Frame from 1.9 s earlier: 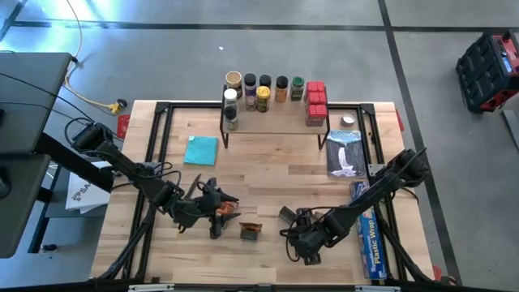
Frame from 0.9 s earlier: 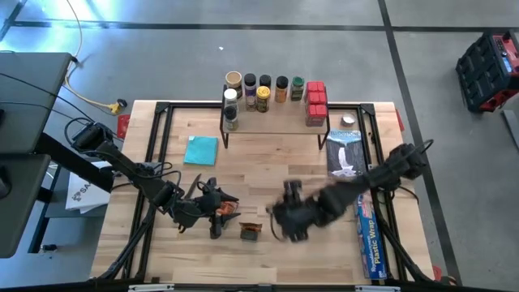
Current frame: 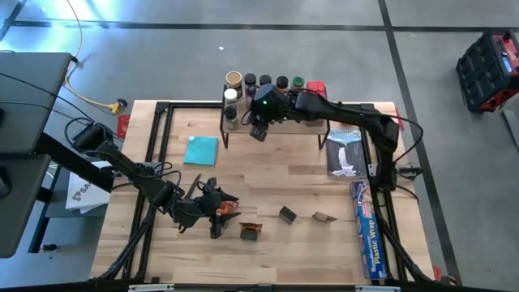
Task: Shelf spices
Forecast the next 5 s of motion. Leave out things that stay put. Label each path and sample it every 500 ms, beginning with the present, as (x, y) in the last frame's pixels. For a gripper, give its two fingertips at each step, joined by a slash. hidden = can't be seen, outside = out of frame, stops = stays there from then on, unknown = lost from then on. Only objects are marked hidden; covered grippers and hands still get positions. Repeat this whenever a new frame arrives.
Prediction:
robot's right gripper: (250, 120)/(253, 113) (247, 117)/(252, 108) (245, 108)/(251, 98) (264, 127)/(267, 119) (254, 124)/(256, 121) (257, 118)/(258, 115) (256, 120)/(257, 117) (263, 166)/(264, 162) (290, 237)/(290, 233) (309, 232)/(310, 228) (289, 221)/(290, 217)

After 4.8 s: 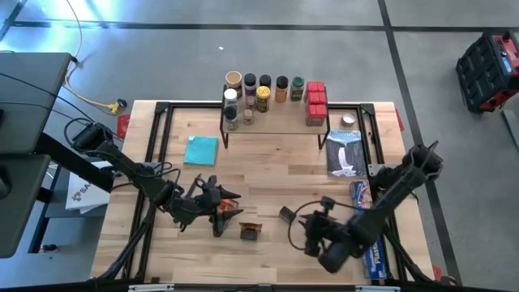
dark rectangular spice tin: (287, 215) (287, 215) hidden hidden hidden hidden (273, 135) (275, 118) hidden hidden hidden
robot's right gripper: (299, 221)/(300, 217) (284, 232)/(284, 228) (278, 219)/(279, 214) (281, 220)/(285, 205) (283, 218)/(287, 207) (282, 206)/(283, 200) (275, 136)/(275, 130) (275, 121)/(275, 116) (275, 116)/(276, 108) (275, 110)/(276, 101) (277, 110)/(277, 101)

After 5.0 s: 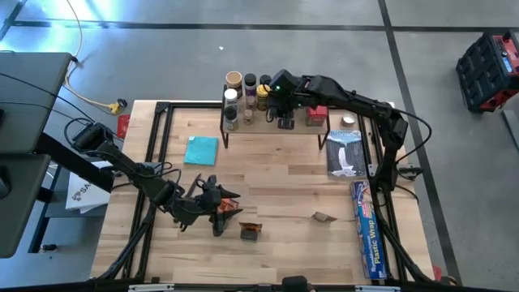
robot's left gripper: (240, 197)/(243, 209) (240, 197)/(243, 209) (240, 197)/(243, 209) (240, 200)/(242, 213) (239, 201)/(241, 214) (239, 201)/(241, 214) (239, 201)/(241, 214) (239, 202)/(241, 215) (236, 206)/(238, 219) (211, 226)/(210, 240) (207, 211)/(206, 227)
robot's right gripper: (277, 110)/(277, 101) (278, 110)/(279, 100) (279, 109)/(280, 95) (274, 129)/(274, 121) (277, 115)/(277, 115) (278, 109)/(278, 109) (281, 111)/(281, 111) (292, 118)/(292, 118) (306, 155)/(306, 155) (296, 201)/(296, 201) (301, 215)/(301, 215)

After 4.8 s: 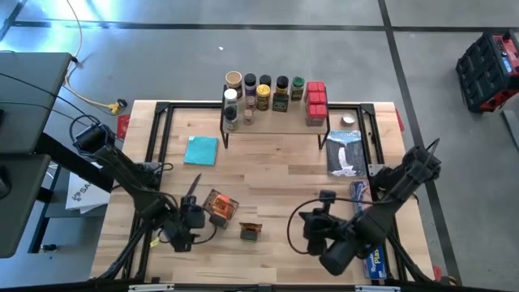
dark rectangular spice tin: (218, 220) (218, 220) (221, 218) (242, 197) (275, 145) (278, 120) (279, 118) (279, 118) (279, 118) (279, 118) (281, 114)
robot's left gripper: (201, 221)/(200, 235) (219, 214)/(216, 231) (221, 218)/(219, 225) (241, 195)/(240, 203) (276, 137)/(276, 144) (278, 115)/(278, 123) (279, 109)/(280, 119) (284, 106)/(284, 118) (287, 108)/(286, 120) (277, 129)/(277, 134) (278, 120)/(278, 120)
robot's right gripper: (300, 213)/(300, 213) (301, 214)/(301, 214) (302, 215)/(302, 215) (309, 217)/(309, 217) stops

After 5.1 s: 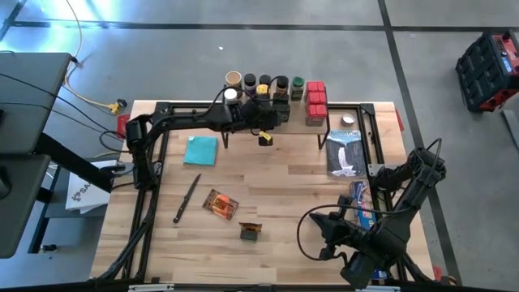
robot's left gripper: (278, 118)/(278, 119) (280, 123)/(280, 123) (288, 118)/(288, 118) (286, 114)/(286, 114) (277, 121)/(277, 121) (277, 116)/(277, 116) (281, 114)/(281, 114) (282, 111)/(282, 111) (289, 122)/(289, 122) (268, 180)/(268, 180) (238, 237)/(237, 240)

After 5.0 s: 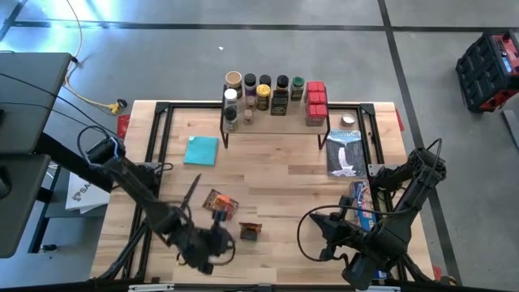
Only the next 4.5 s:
dark rectangular spice tin: (249, 234) (251, 233) (254, 231) (256, 229) (258, 227) (278, 161) (278, 120) stops
orange seasoning packet: (251, 227) (254, 221) (259, 209) stops
robot's left gripper: (237, 240)/(236, 243) (244, 231)/(242, 247) (249, 223)/(246, 239) (257, 226)/(252, 241) (257, 225)/(254, 232) (280, 162)/(279, 169) (275, 113)/(275, 121) stops

